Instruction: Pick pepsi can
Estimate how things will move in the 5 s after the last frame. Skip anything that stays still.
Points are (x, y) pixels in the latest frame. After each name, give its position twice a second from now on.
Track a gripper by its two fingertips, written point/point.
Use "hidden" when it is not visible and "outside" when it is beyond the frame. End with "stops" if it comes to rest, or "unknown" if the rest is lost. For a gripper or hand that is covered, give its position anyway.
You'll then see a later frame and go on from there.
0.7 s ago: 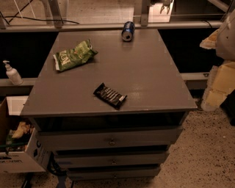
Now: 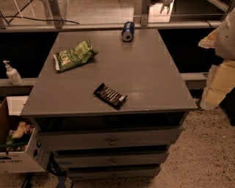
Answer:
robot gripper with tan fingers: (206, 108)/(199, 44) (181, 93)/(186, 39) (157, 77)/(173, 35) (156, 77)/(172, 34) (148, 68)/(167, 29) (138, 58)/(162, 26) (129, 48)/(157, 23) (119, 44)/(149, 22) (117, 43)/(147, 23) (119, 44)/(150, 25) (122, 45)/(151, 28)

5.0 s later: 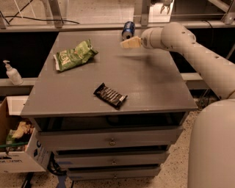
blue pepsi can: (128, 31) (128, 31) (128, 31) (128, 31) (128, 31) (128, 31) (127, 30) (128, 29) (133, 27) (136, 26) (137, 30)
robot gripper with tan fingers: (122, 45)/(151, 28) (119, 43)/(149, 28) (117, 42)/(147, 29) (115, 41)/(145, 29) (115, 38)/(143, 29) (116, 35)/(140, 29) (119, 34)/(136, 30) (122, 33)/(135, 29) (127, 32)/(140, 28) (131, 31)/(143, 26) (133, 35)/(143, 28)

